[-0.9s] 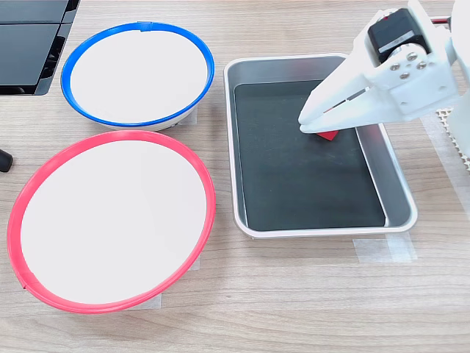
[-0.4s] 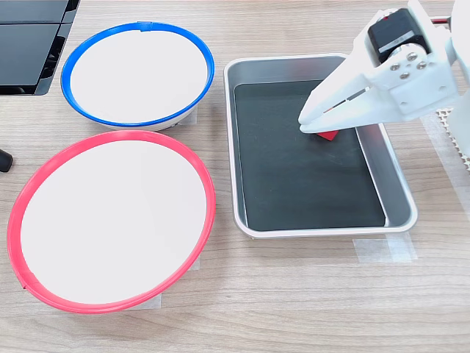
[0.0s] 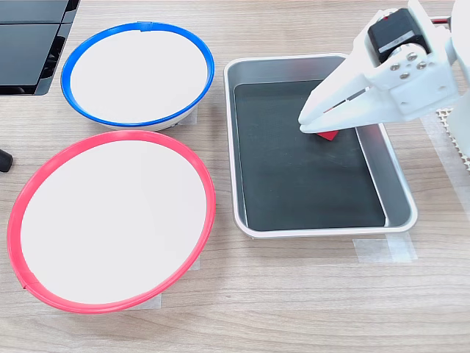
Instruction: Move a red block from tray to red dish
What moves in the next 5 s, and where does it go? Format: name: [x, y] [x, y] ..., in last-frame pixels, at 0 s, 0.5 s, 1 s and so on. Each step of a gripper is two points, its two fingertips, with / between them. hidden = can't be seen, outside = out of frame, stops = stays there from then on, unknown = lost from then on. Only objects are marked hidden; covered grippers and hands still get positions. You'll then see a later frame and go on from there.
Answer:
red block: [329, 122] [329, 122] [329, 122] [329, 122] [329, 122] [327, 121] [292, 130] [163, 188] [104, 235] [144, 233] [144, 233]
white robot gripper: [300, 121]/[301, 129] [307, 129]/[310, 136] [294, 105]/[297, 109] [305, 80]/[322, 95] [321, 65]/[362, 95] [305, 97]/[346, 123] [280, 126]/[297, 142] [143, 187]/[141, 192] [48, 191]/[43, 191] [91, 83]/[99, 92] [206, 101]/[211, 109]

